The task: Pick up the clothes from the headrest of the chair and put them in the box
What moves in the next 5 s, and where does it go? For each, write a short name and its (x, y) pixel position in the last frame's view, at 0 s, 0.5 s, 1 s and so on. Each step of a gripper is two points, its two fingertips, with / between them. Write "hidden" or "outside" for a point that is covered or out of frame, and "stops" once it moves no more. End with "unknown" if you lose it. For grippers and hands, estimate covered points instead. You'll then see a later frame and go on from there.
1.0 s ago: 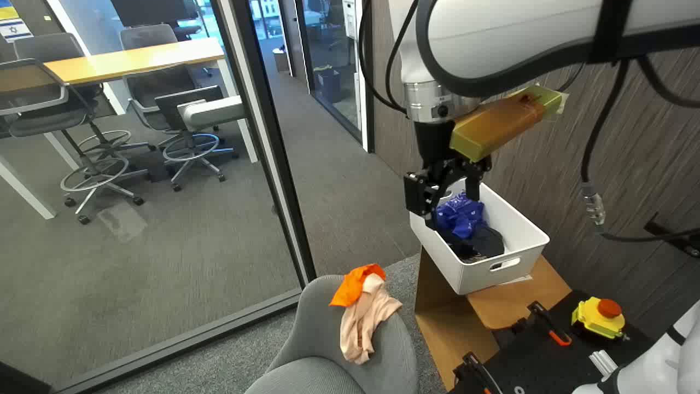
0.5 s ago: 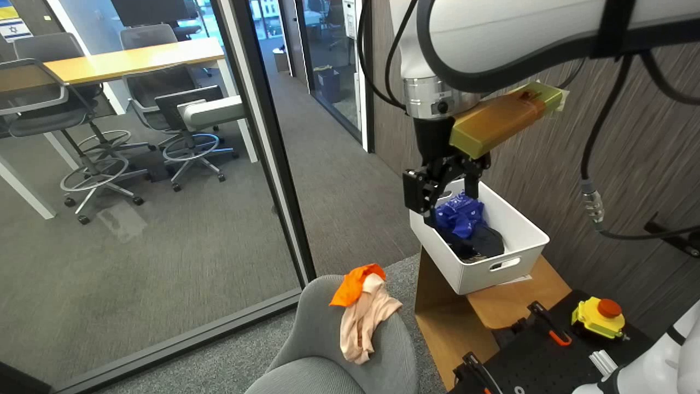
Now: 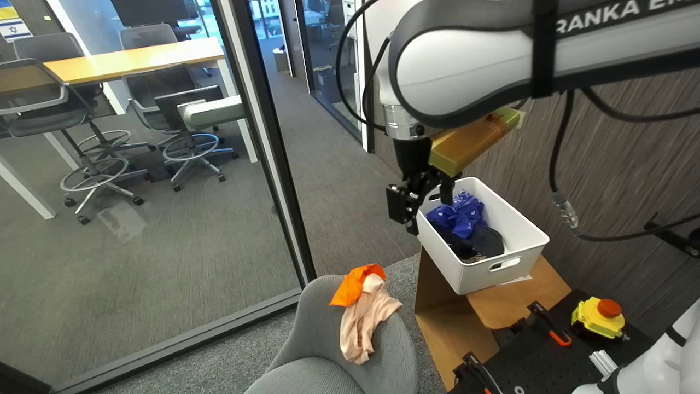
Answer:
gripper: (446, 202)/(414, 230) (398, 230)/(378, 260) (373, 243)/(360, 272) (362, 249)/(352, 275) (358, 260)/(347, 284) (360, 266)/(349, 289) (359, 267)/(346, 289) (358, 267)/(345, 289) (357, 270)/(346, 289) (354, 276)/(350, 283) (352, 276)/(351, 279)

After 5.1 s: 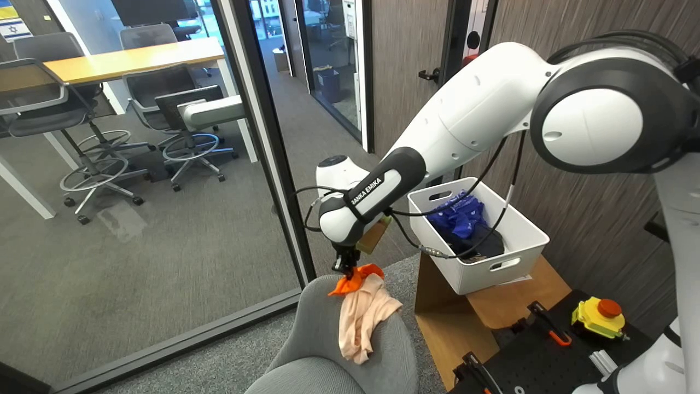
orange cloth: (355, 279) (370, 255) (398, 225) (446, 199) (504, 177) (538, 186) (535, 216) (521, 228) (506, 239) (496, 246) (493, 246)
peach cloth: (364, 315) (364, 301) (374, 277) (414, 246) (471, 216) (499, 217) (509, 235) (502, 243) (496, 251) (491, 256) (490, 256)
gripper: (353, 276)/(351, 278) (366, 247)/(364, 250) (393, 217)/(390, 219) (442, 186)/(439, 188) (507, 159)/(502, 160) (544, 167)/(539, 167) (529, 203)/(524, 202) (507, 229)/(503, 229) (492, 243)/(488, 243) (489, 247)/(475, 244) (487, 250)/(455, 246)

